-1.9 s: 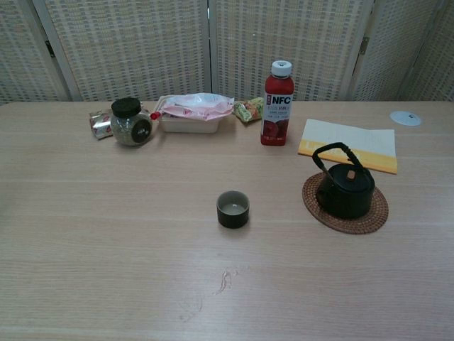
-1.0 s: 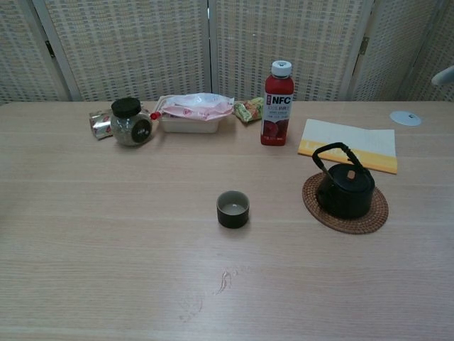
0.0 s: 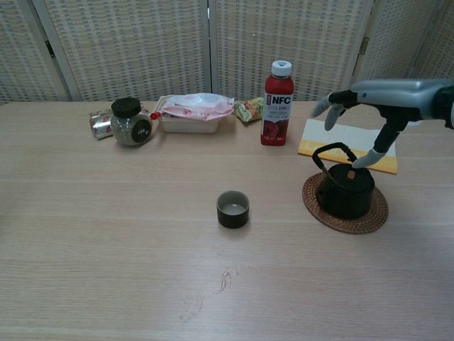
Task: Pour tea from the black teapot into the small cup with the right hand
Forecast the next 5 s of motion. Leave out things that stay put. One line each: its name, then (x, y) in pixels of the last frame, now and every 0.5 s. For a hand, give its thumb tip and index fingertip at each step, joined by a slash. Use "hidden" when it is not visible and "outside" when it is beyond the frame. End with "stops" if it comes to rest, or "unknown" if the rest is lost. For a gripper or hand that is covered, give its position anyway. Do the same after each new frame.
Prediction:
black teapot: (345, 188) (345, 188) (345, 188) (345, 188) (345, 187) (347, 188) (349, 191) (349, 191) (349, 191) (350, 192) (352, 193)
right robot hand: (353, 166)/(311, 116) (320, 169)/(281, 127) (313, 163)/(282, 136) (318, 167)/(289, 140) (323, 162)/(295, 135) (349, 171)/(311, 143) (375, 180)/(338, 158) (397, 196)/(358, 174) (392, 202)/(360, 184) (388, 204)/(363, 192) (389, 208)/(368, 198)

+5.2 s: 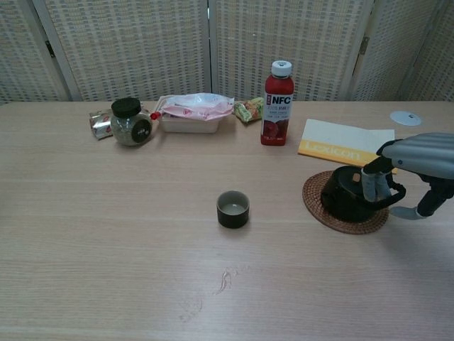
black teapot: (353, 194) (353, 194) (353, 194) (353, 194) (353, 194) (354, 194) (354, 194) (353, 193) (362, 198) (373, 192) (378, 191)
right robot hand: (389, 210)/(371, 201) (399, 224)/(370, 200) (399, 230)/(370, 203) (404, 238)/(373, 214) (407, 247)/(377, 223) (401, 243)/(391, 222) (387, 229)/(396, 206) (372, 213)/(393, 183) (359, 199)/(394, 166) (365, 186)/(408, 152) (366, 182)/(414, 152)

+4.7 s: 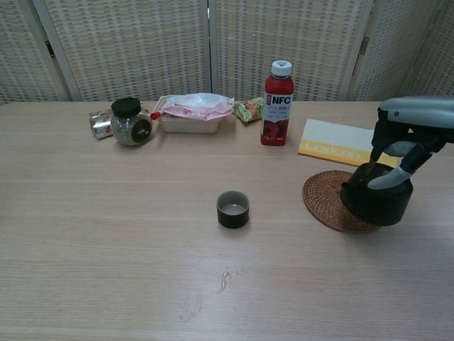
black teapot: (377, 190) (378, 191) (376, 186) (375, 182) (359, 175) (323, 166) (287, 162) (271, 164) (263, 162) (259, 160) (256, 158)
right robot hand: (368, 185)/(412, 150) (365, 180)/(414, 153) (363, 167)/(412, 151) (361, 161)/(409, 150) (343, 155)/(387, 141) (305, 151)/(340, 134) (265, 152)/(291, 134) (247, 160)/(270, 141) (238, 165)/(258, 145) (234, 167)/(252, 147) (232, 170)/(248, 151)

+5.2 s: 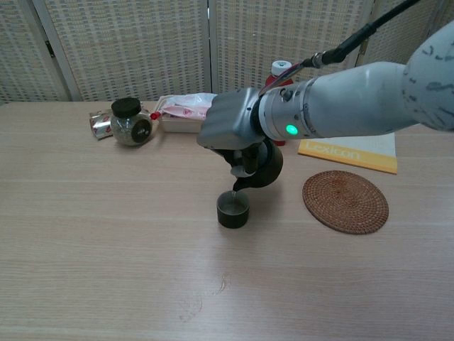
black teapot: (255, 158) (254, 156) (256, 155) (255, 155) (261, 161) (280, 157) (325, 149) (365, 166) (360, 181) (360, 183) (353, 184)
right robot hand: (231, 171)/(247, 153) (232, 171)/(246, 153) (236, 171)/(249, 153) (235, 171)/(248, 153) (236, 172)/(253, 152) (256, 155)/(280, 137) (307, 128)/(342, 113) (348, 146)/(386, 132) (345, 163)/(383, 150) (353, 188)/(382, 153) (348, 190)/(377, 155)

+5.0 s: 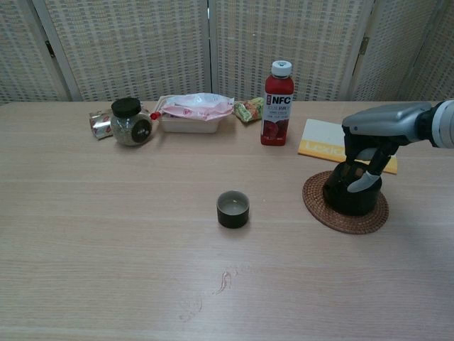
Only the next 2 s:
right robot hand: (348, 190)/(377, 155) (348, 191)/(370, 160) (347, 193)/(352, 171) (346, 184)/(324, 147) (386, 158)/(343, 101)

